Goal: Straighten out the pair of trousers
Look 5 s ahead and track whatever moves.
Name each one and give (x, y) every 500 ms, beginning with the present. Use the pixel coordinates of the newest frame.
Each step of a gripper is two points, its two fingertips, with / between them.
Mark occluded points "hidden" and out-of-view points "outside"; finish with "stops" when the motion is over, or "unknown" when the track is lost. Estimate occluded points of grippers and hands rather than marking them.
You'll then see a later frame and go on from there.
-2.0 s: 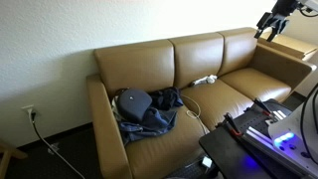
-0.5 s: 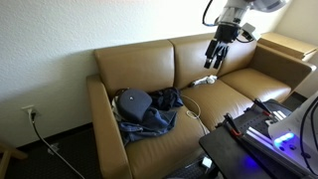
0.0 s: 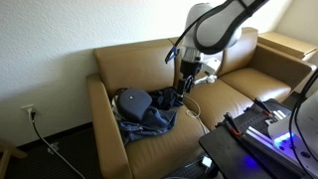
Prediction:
gripper: (187, 92)/(181, 100) (177, 94)/(170, 102) (153, 112)/(150, 125) (149, 115)/(145, 129) (142, 114)/(137, 127) (141, 117)/(135, 129) (142, 118)/(136, 130) (138, 123)/(132, 136) (137, 126)/(132, 136) (135, 127)/(133, 131) (125, 115)/(125, 115)

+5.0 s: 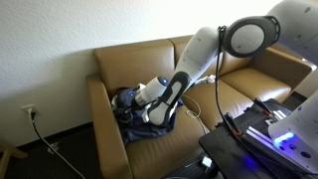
blue denim trousers: (146, 124) (143, 107) (141, 91) (151, 90) (160, 89) (167, 98) (171, 103) (174, 105) (175, 105) (181, 107) (186, 109)
dark grey headphone case: (133, 104) (132, 105) (131, 106) (134, 105) (138, 103) (137, 103) (137, 104) (137, 104) (137, 104) (144, 103) (150, 102)
off-white cloth: (118, 108) (118, 108) (118, 108) (120, 109) (122, 111) (122, 111) (122, 111) (122, 111) (122, 111) (127, 111) (132, 110)
black garment: (166, 98) (166, 98) (166, 98) (167, 98) (168, 97) (168, 96) (168, 96) (168, 96) (168, 96) (170, 95) (175, 94)
gripper: (125, 115)/(125, 115) (119, 72)/(119, 72) (135, 30)/(134, 30) (160, 13)/(160, 13) (186, 24)/(186, 23) (207, 40)/(207, 40) (225, 64)/(225, 64) (232, 82)/(232, 82) (236, 82)/(236, 82) (244, 84)/(244, 83) (255, 84)/(255, 84)

